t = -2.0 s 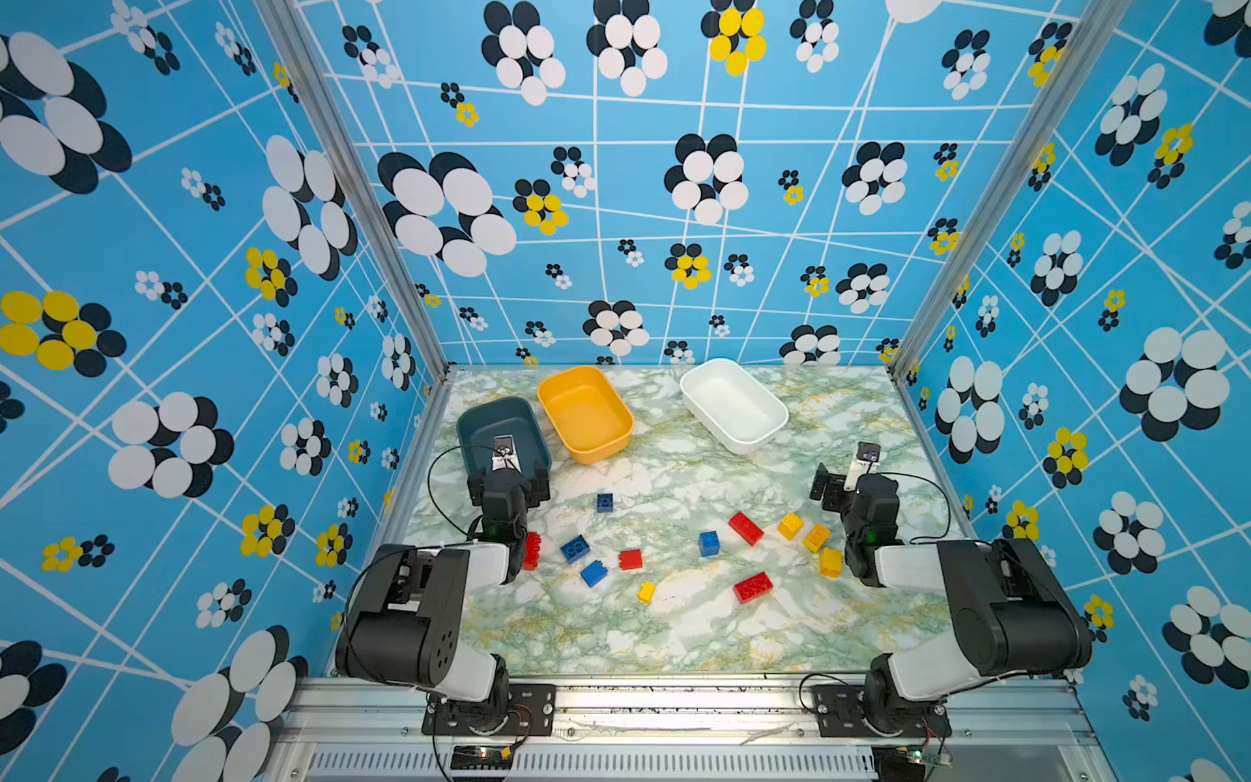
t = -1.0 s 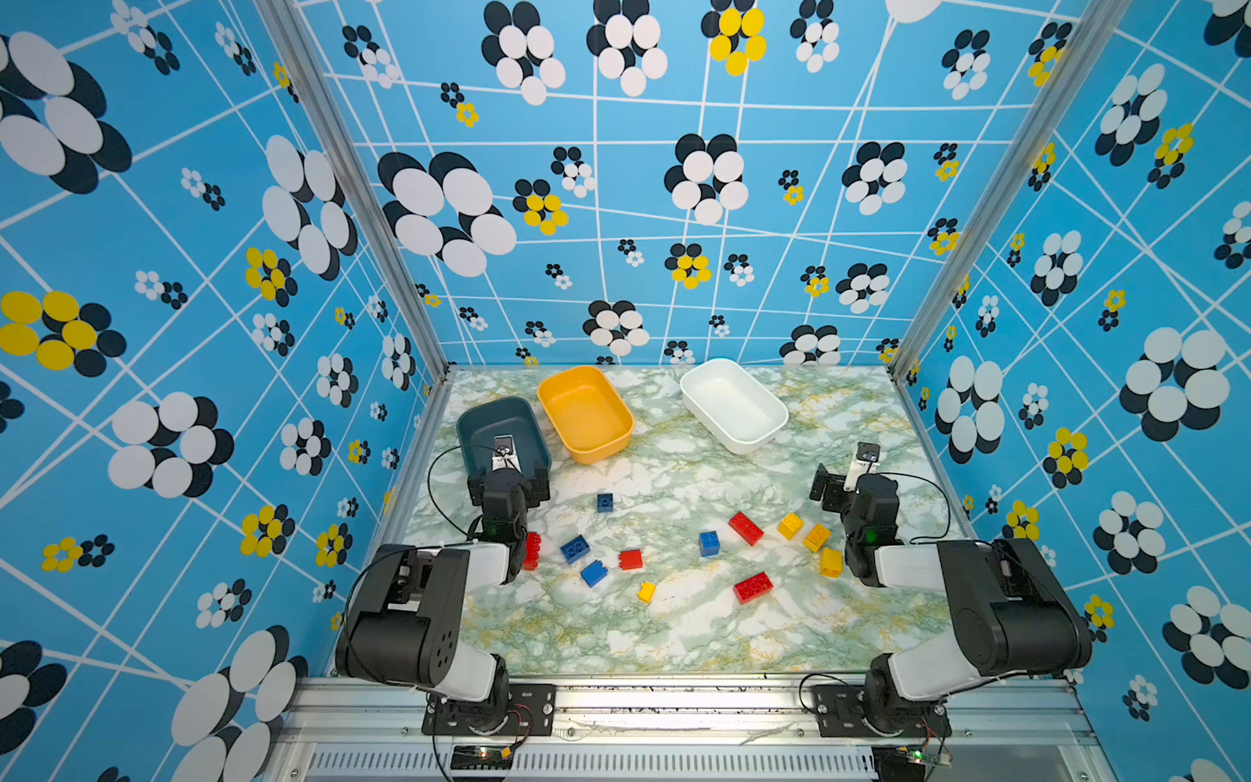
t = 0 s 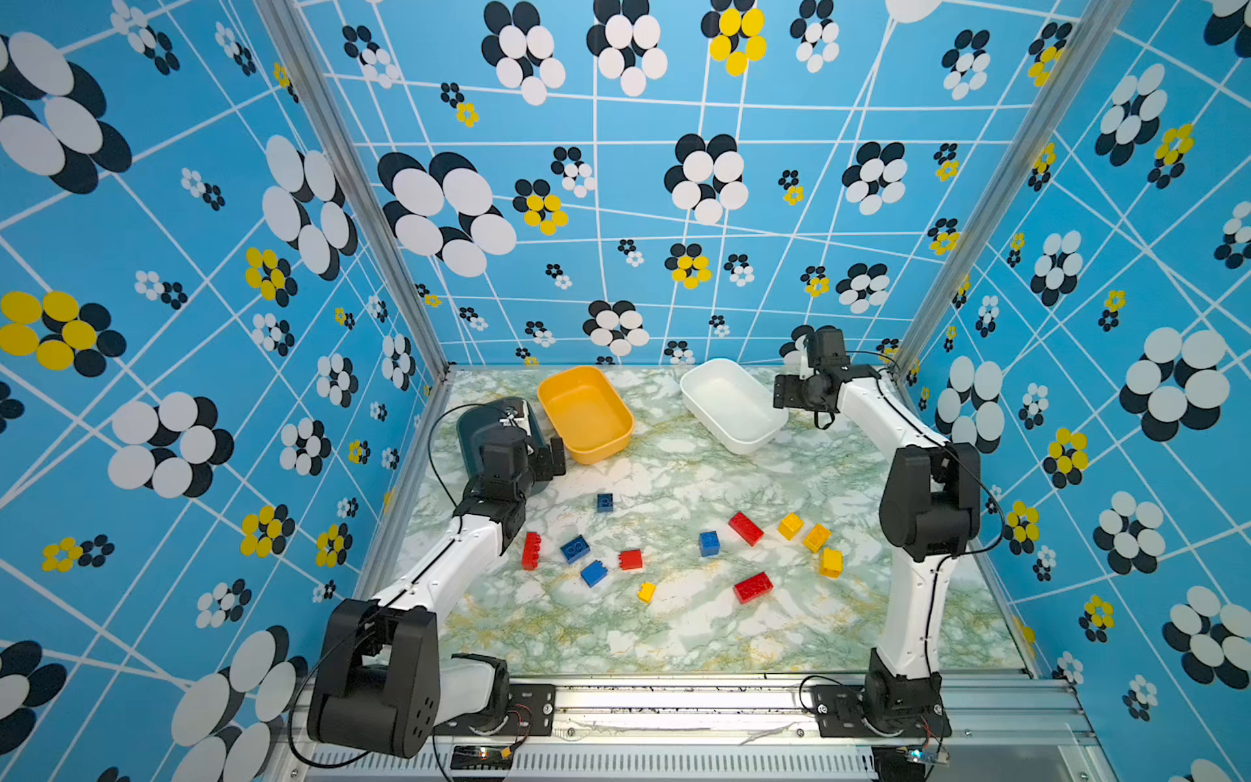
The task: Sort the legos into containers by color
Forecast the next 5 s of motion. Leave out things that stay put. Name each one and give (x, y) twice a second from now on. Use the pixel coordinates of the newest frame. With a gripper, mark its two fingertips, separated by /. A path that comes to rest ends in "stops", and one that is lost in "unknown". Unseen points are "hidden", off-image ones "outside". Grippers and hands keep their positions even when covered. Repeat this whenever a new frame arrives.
white plastic bin: (733, 405) (733, 405) (737, 393) (754, 417) (766, 434) stops
yellow plastic bin: (586, 413) (586, 413) (586, 413) (586, 413) (586, 413) (586, 413) (586, 413) (586, 413) (596, 416) (636, 427) (670, 432)
robot's left gripper: (508, 441)/(557, 438) (520, 446)/(569, 444) (528, 443)/(576, 442) (535, 441)/(583, 442) (544, 435)/(592, 436) (526, 428)/(574, 421) (549, 422)/(579, 415) (551, 430)/(575, 423) (562, 436)/(570, 434) (603, 442)/(606, 441) (648, 446)/(651, 446)
robot's right gripper: (777, 395)/(816, 398) (762, 405)/(787, 406) (774, 413)/(778, 413) (790, 435)/(793, 436) (802, 466)/(809, 467) (800, 458)/(829, 462) stops

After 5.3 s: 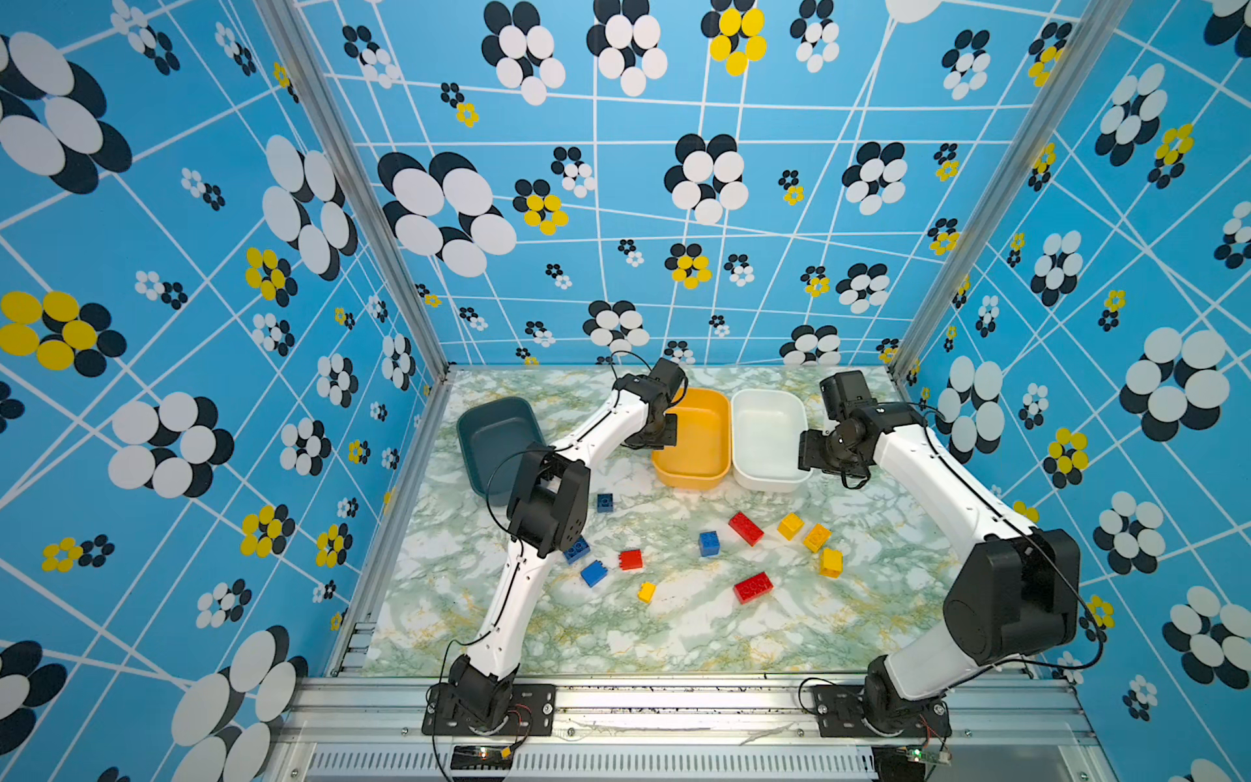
dark teal plastic bin: (502, 446) (502, 446) (502, 446) (502, 446) (504, 447) (508, 448) (522, 439) (524, 438) (524, 438) (541, 436) (577, 428)
robot's left gripper: (655, 445)/(658, 445) (646, 447)/(667, 447) (602, 431)/(638, 425) (493, 466)/(529, 448) (454, 479)/(485, 457) (471, 479)/(483, 472) (511, 452)/(512, 452) (514, 450)/(544, 440) (471, 456)/(503, 439) (505, 464)/(514, 460) (541, 442)/(544, 441)

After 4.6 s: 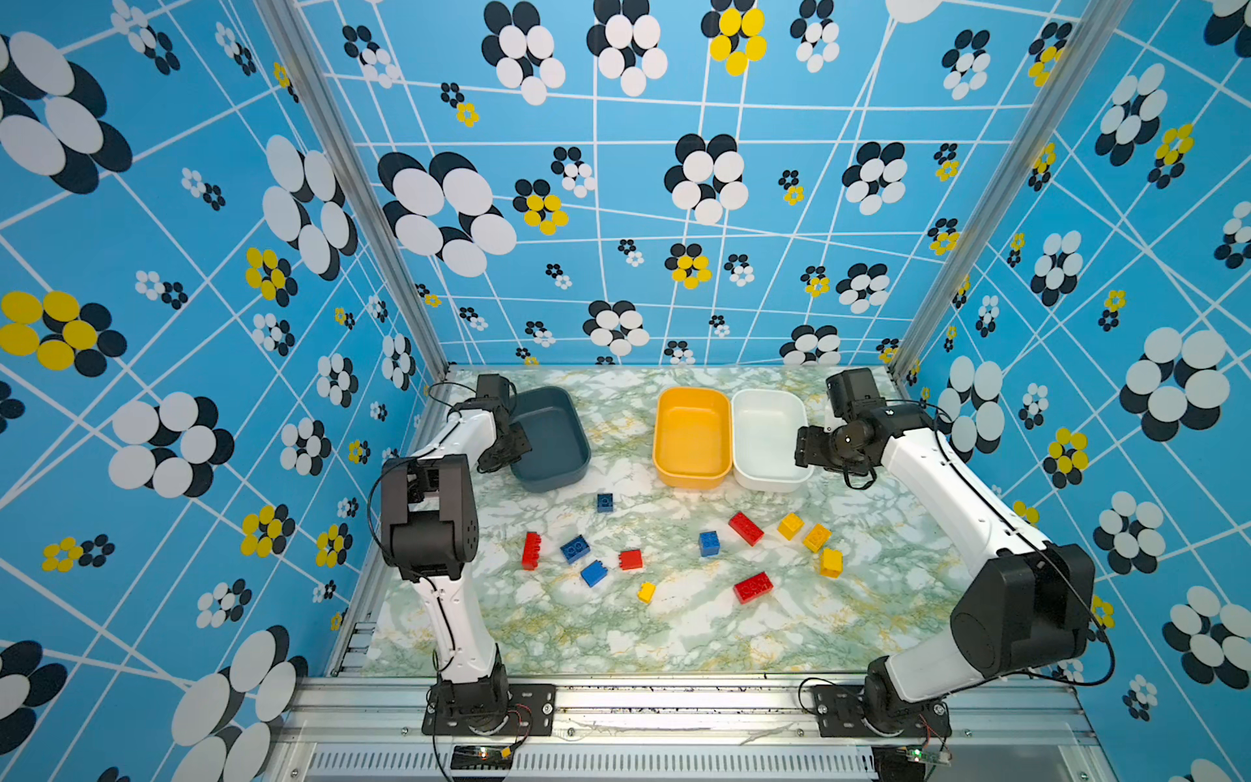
dark teal plastic bin: (545, 436) (584, 426) (605, 430) (618, 432) stops
yellow lego brick: (790, 526) (790, 526) (790, 526) (790, 526) (790, 526) (790, 526) (790, 526) (790, 526) (790, 526) (793, 513) (781, 464)
robot's left gripper: (511, 459)/(514, 458) (551, 439)/(553, 439) (575, 439)/(577, 439) (584, 440)/(587, 440) (575, 439)/(594, 439) (560, 424)/(595, 419) (555, 443)/(593, 433) (556, 441)/(595, 431) (556, 441)/(595, 431) (560, 445)/(599, 434) (557, 455)/(597, 444)
robot's right gripper: (797, 455)/(834, 462) (797, 456)/(834, 462) (797, 456)/(834, 461) (797, 456)/(834, 461) (797, 459)/(836, 465) (792, 503)/(830, 512) (784, 510)/(814, 525) (781, 515)/(806, 532) (783, 518)/(795, 528) (787, 506)/(800, 515) (780, 449)/(793, 457)

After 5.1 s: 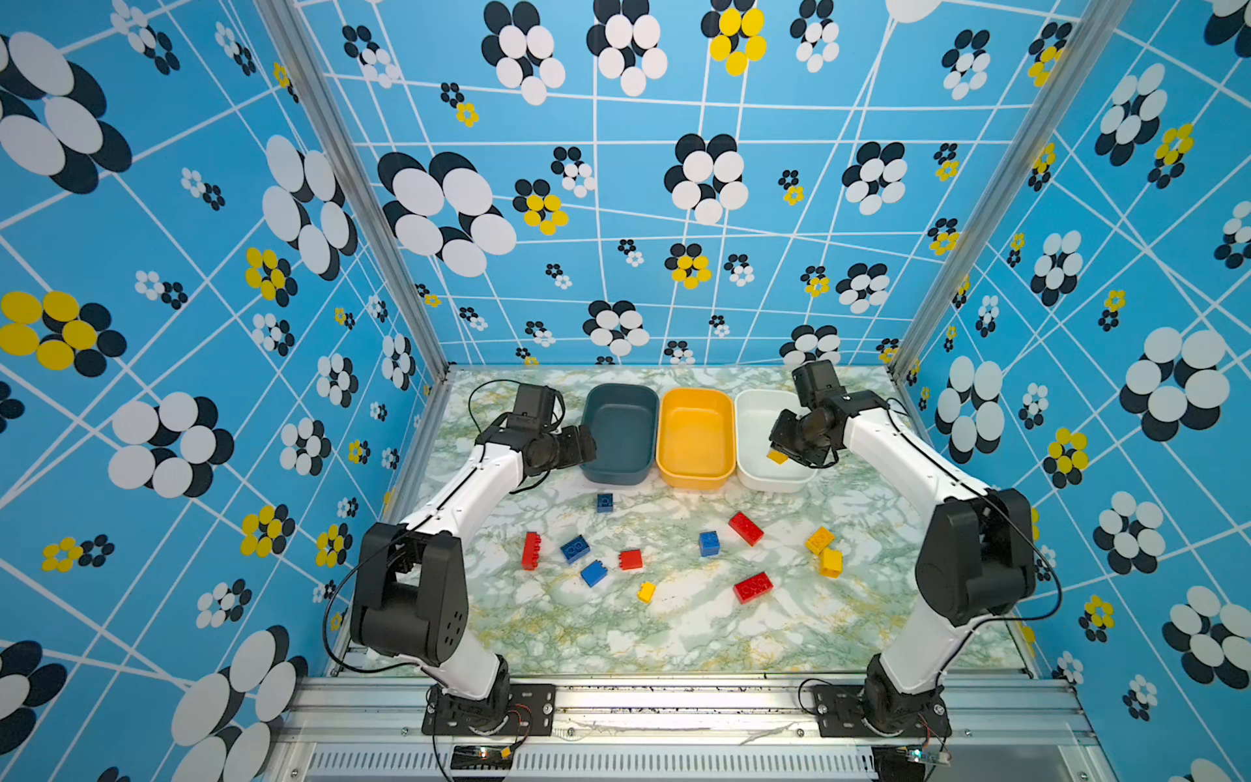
yellow lego brick: (778, 454) (764, 454) (751, 457) stops
dark blue lego brick: (575, 549) (575, 549) (575, 549) (575, 549) (575, 549) (575, 549) hidden hidden hidden hidden (622, 459)
robot's left gripper: (556, 458)/(596, 446) (555, 476)/(595, 464) (561, 485)/(601, 476) (561, 520)/(604, 508) (558, 559)/(595, 539) (565, 563)/(595, 546) (569, 559)/(590, 546) (581, 504)/(604, 495) (609, 440)/(632, 436) stops
robot's right gripper: (773, 445)/(786, 453) (759, 445)/(775, 453) (758, 442)/(781, 453) (764, 440)/(796, 455) (772, 445)/(807, 461) (772, 449)/(808, 466) (770, 455)/(808, 472) (769, 467)/(811, 488) (769, 474)/(809, 497) (765, 475)/(806, 497) (760, 483)/(801, 504)

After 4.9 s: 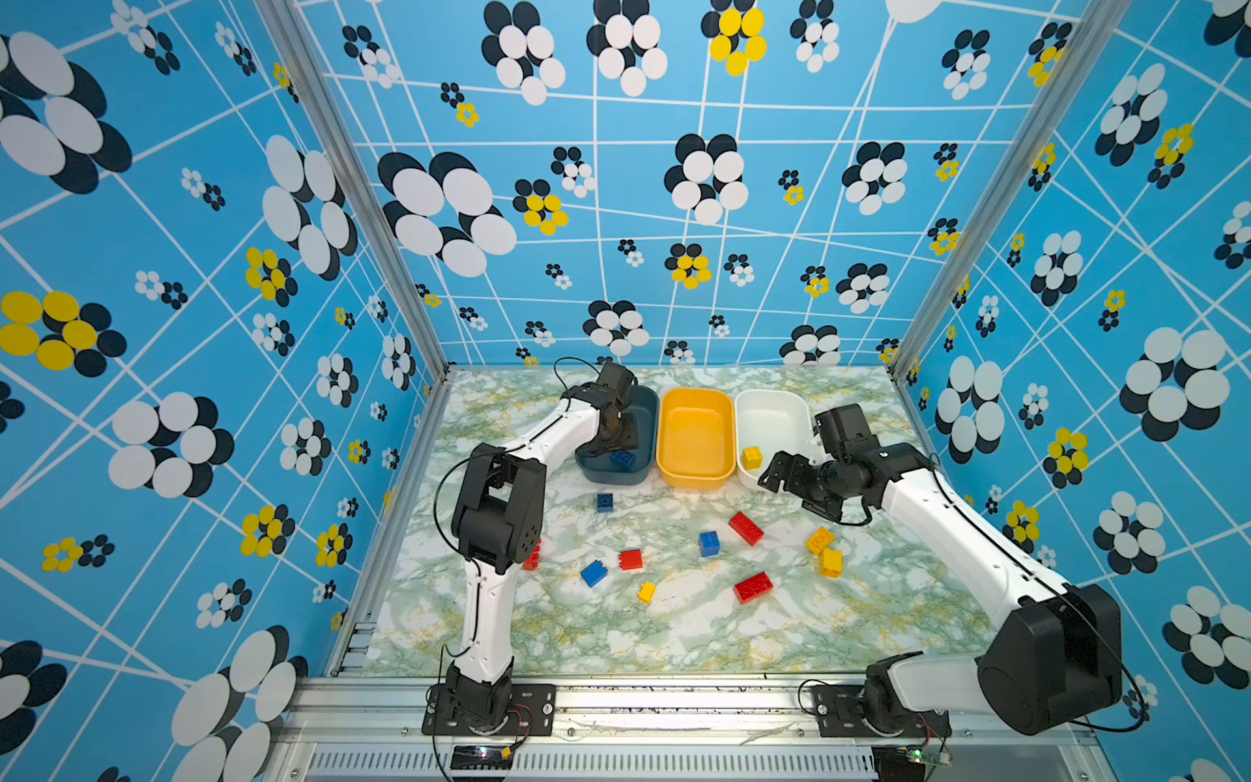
long red lego brick: (745, 528) (745, 528) (745, 528) (745, 528) (745, 528) (745, 528) hidden hidden (696, 438) (694, 450) (694, 452)
robot's left gripper: (605, 446)/(632, 441) (603, 444)/(634, 439) (596, 445)/(632, 439) (588, 462)/(626, 452) (594, 462)/(632, 452) (593, 465)/(633, 454) (588, 475)/(629, 463) (583, 487)/(624, 473) (580, 493)/(621, 478) (571, 497)/(612, 481) (556, 505)/(598, 489)
robot's right gripper: (760, 482)/(801, 503) (756, 490)/(797, 509) (740, 516)/(779, 520) (733, 538)/(765, 529) (735, 536)/(757, 528) (739, 534)/(752, 529) (737, 506)/(751, 501) (704, 442)/(717, 438) (689, 440)/(702, 438) (686, 447)/(705, 443) (686, 452)/(711, 448)

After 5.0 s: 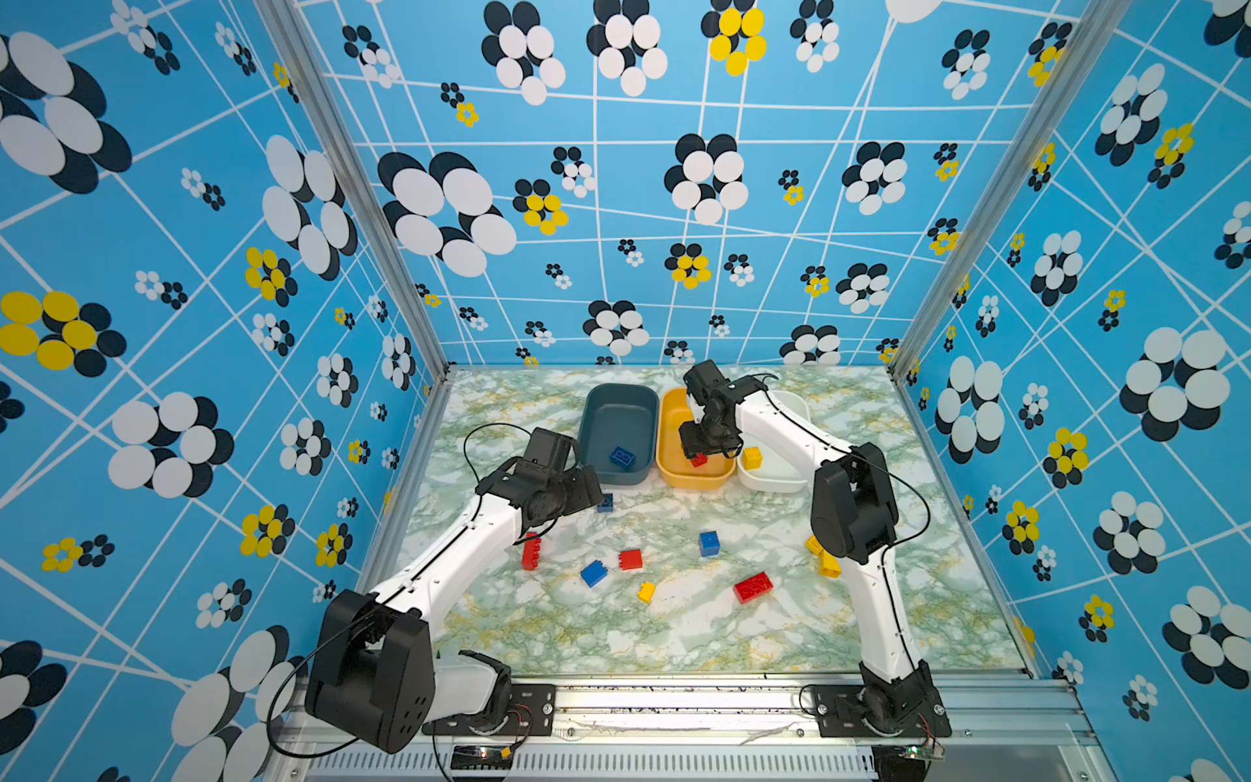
long red lego brick: (530, 551) (530, 551) (530, 551) (530, 551) (530, 551) (538, 548) (565, 523) (622, 476) (668, 444) (683, 445) (679, 459)
robot's left gripper: (556, 505)/(598, 489) (530, 522)/(575, 508) (512, 529)/(557, 516) (514, 552)/(551, 543) (523, 554)/(548, 547) (530, 552)/(542, 549) (559, 521)/(571, 518) (622, 467)/(634, 466) (674, 432)/(685, 431) (686, 442)/(696, 442) (675, 444)/(698, 443)
robot's right gripper: (686, 452)/(711, 448) (690, 453)/(724, 449) (687, 468)/(725, 464) (692, 483)/(732, 482) (689, 483)/(729, 482) (690, 486)/(730, 485) (699, 499)/(742, 500) (716, 505)/(760, 510) (730, 502)/(775, 510) (734, 499)/(778, 509) (740, 502)/(785, 514)

